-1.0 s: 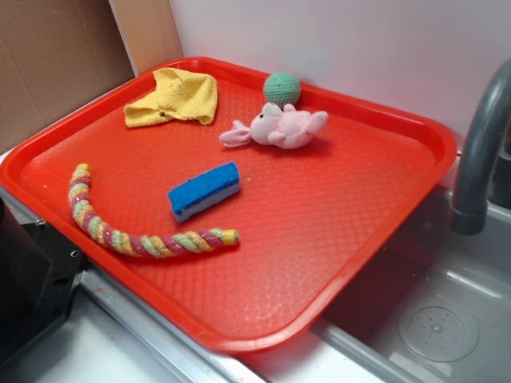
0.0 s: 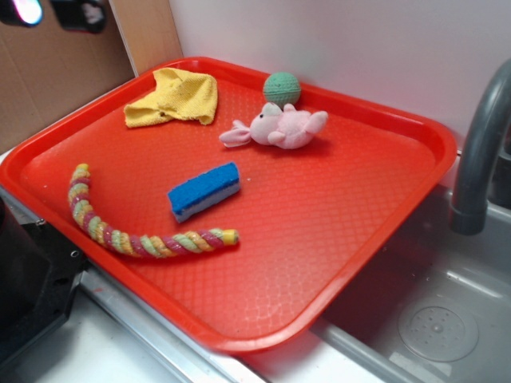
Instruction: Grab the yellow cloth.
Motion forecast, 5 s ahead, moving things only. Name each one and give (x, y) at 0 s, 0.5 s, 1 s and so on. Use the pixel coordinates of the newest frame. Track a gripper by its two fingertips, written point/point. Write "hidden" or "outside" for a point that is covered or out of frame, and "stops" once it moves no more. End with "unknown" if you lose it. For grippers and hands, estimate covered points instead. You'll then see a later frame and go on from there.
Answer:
robot gripper: (29, 16)/(73, 22) (51, 28)/(105, 32) (56, 30)/(112, 34) (107, 51)/(160, 55) (134, 77)/(184, 77) (145, 77)/(195, 78) (154, 68)/(202, 72) (163, 60)/(209, 67) (176, 64)/(222, 70) (182, 79)/(226, 86) (182, 92)/(223, 98)

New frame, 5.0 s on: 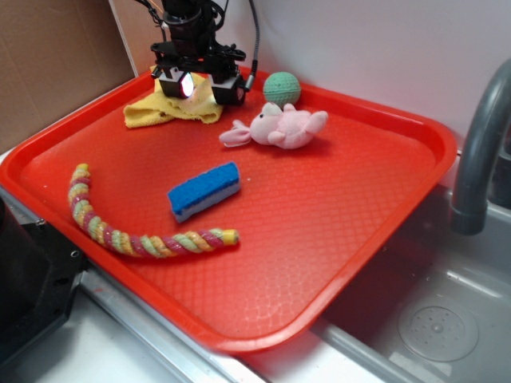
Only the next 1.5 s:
yellow cloth: (176, 98) (170, 99) (167, 98) (152, 82)
robot gripper: (182, 92)/(223, 98) (186, 90)/(206, 94) (184, 84)/(202, 87) (134, 33)/(155, 37)

